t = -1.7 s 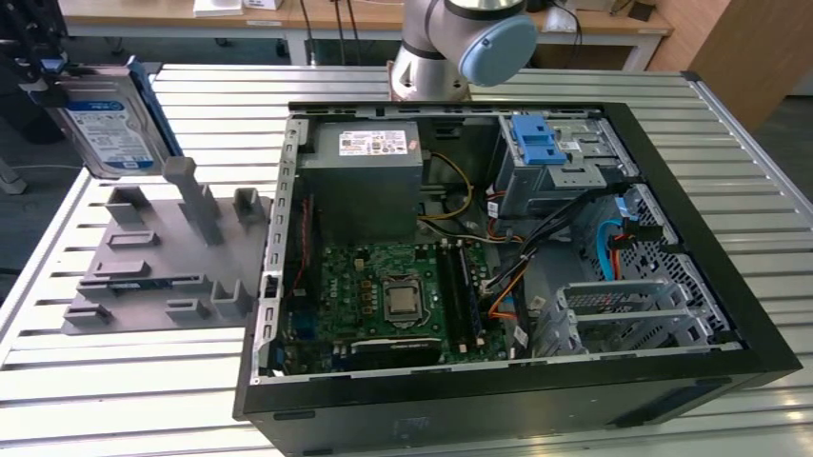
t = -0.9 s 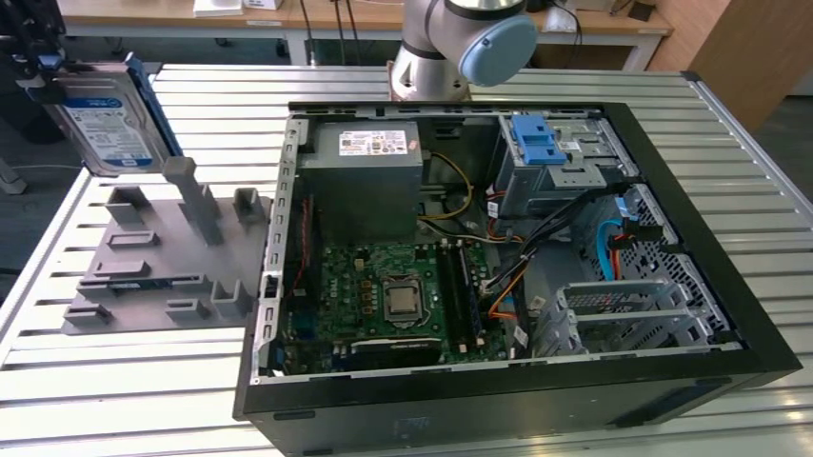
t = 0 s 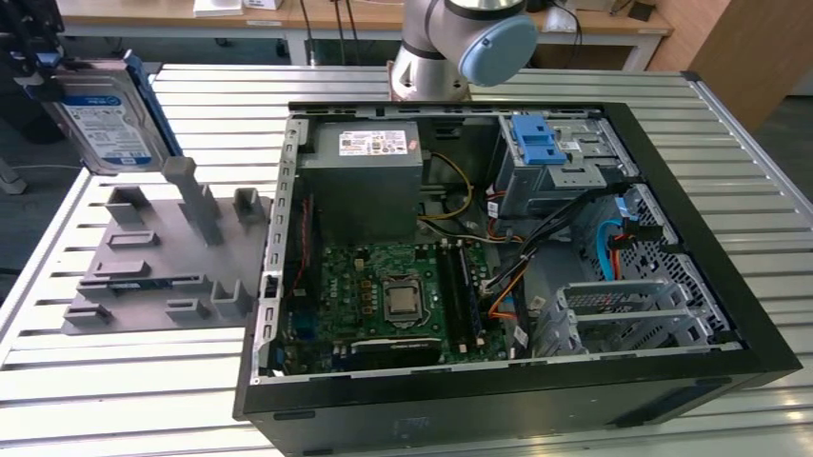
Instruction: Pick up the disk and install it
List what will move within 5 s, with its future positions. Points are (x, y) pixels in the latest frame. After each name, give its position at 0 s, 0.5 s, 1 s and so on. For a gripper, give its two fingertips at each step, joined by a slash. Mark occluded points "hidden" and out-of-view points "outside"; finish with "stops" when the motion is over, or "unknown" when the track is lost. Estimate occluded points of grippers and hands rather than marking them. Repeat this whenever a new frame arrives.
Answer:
hard disk in blue caddy: (110, 116) (110, 115) (109, 113) (108, 111) (107, 110) (106, 108) (105, 106) (104, 105) (103, 103) stops
gripper: (68, 87)/(58, 102) (67, 86)/(57, 101) (67, 84)/(56, 100) (66, 83)/(55, 98) (65, 81)/(54, 96) (63, 79)/(53, 94) (62, 77)/(51, 92) (60, 75)/(49, 90) (58, 72)/(48, 87) (57, 69)/(46, 85) (55, 66)/(44, 82)

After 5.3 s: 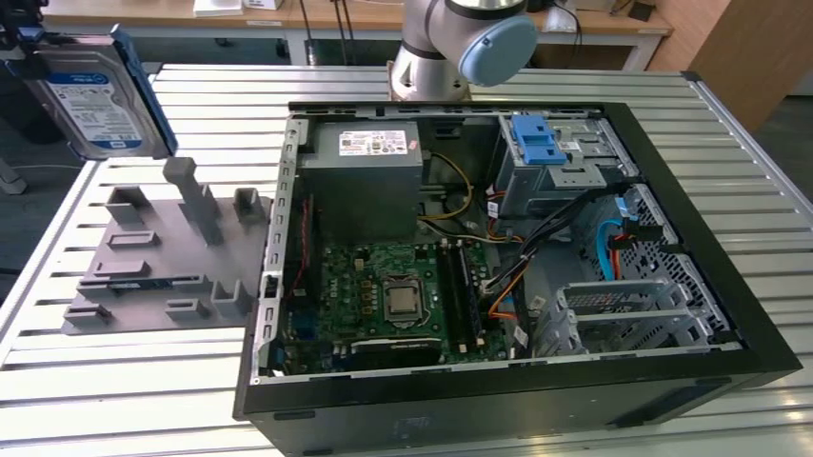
hard disk in blue caddy: (99, 96) (97, 93) (95, 90) (94, 87) (92, 84) (90, 80) (87, 76) (85, 72) (82, 69) (80, 65) (77, 61)
gripper: (54, 64)/(42, 80) (51, 61)/(40, 76) (49, 57)/(37, 73) (47, 54)/(35, 69) (44, 50)/(32, 65) (41, 46)/(29, 61) (39, 41)/(26, 56) (36, 37)/(23, 52) (33, 32)/(20, 47) (29, 27)/(16, 42) (26, 21)/(12, 36)

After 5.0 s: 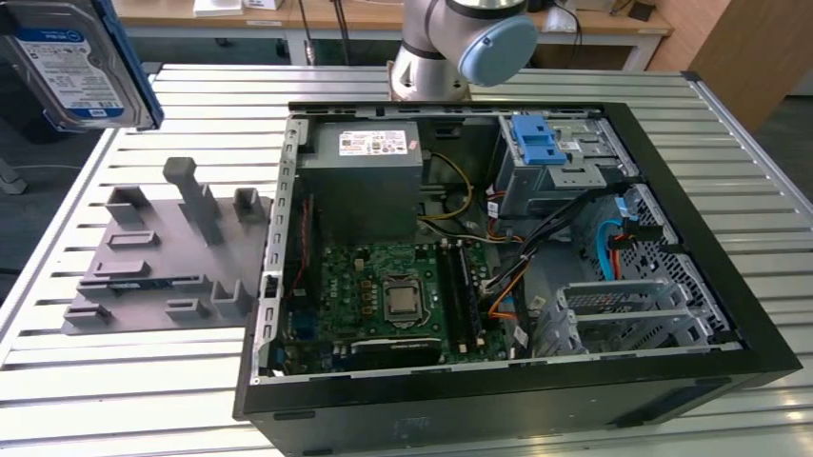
hard disk in blue caddy: (77, 61) (75, 56) (72, 52) (70, 47) (67, 42) (64, 37) (62, 34) stops
gripper: (26, 21)/(12, 36) (22, 15)/(8, 30) (18, 9)/(4, 24) (14, 3)/outside outside outside outside outside outside outside outside

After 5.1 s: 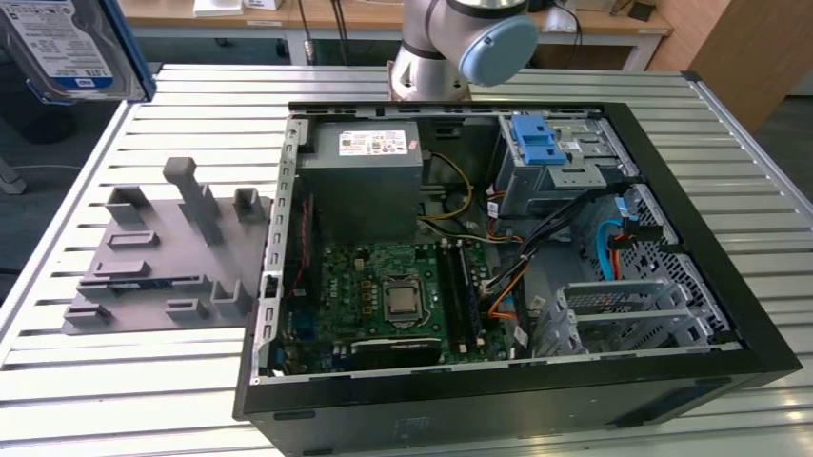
hard disk in blue caddy: (63, 30) (69, 31) (74, 33) (79, 36) (80, 39) (82, 42) (86, 45) (93, 47) (100, 49) (108, 50) (116, 52)
gripper: outside outside outside outside outside/(9, 2) outside/(9, 5) outside/(14, 8) outside/(21, 10) outside/(28, 12) outside/(37, 14) outside/(47, 16)

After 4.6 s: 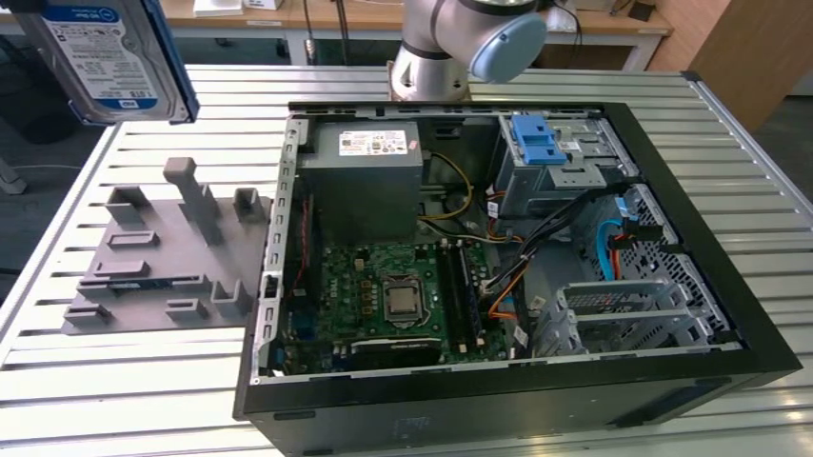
hard disk in blue caddy: (109, 51) (118, 52) (127, 53) (135, 55) (144, 56) (152, 57) (161, 58) (169, 60) (177, 61) (185, 62) (194, 63)
gripper: outside/(39, 14) (63, 0)/(49, 16) (73, 2)/(60, 18) (83, 3)/(70, 19) (93, 5)/(81, 21) (103, 6)/(91, 22) (113, 8)/(101, 24) (121, 9)/(110, 26) (130, 11)/(119, 28) (138, 13)/(128, 30) (147, 15)/(136, 31)

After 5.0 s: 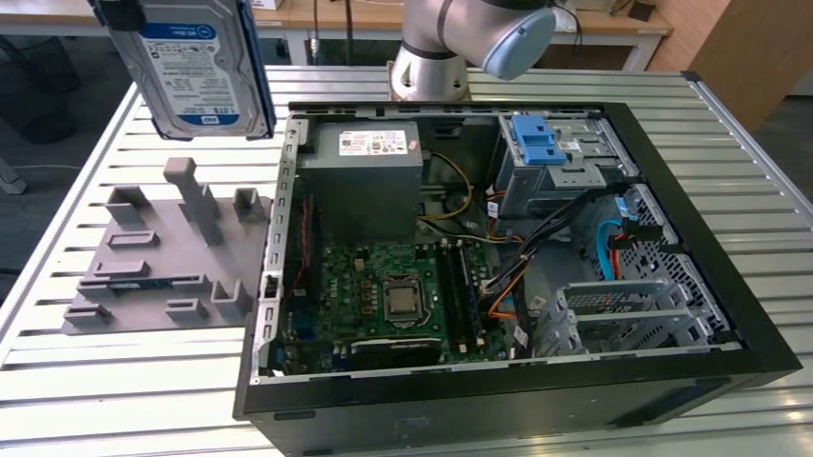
hard disk in blue caddy: (194, 63) (203, 66) (211, 67) (220, 69) (228, 70) (236, 72) (245, 72) (254, 74) (263, 76) (272, 77) (281, 78)
gripper: (147, 15)/(136, 31) (155, 16)/(146, 33) (165, 18)/(155, 35) (174, 19)/(165, 37) (183, 21)/(174, 38) (192, 23)/(183, 40) (201, 24)/(193, 42) (210, 26)/(203, 44) (219, 28)/(212, 45) (229, 29)/(222, 47) (238, 31)/(232, 49)

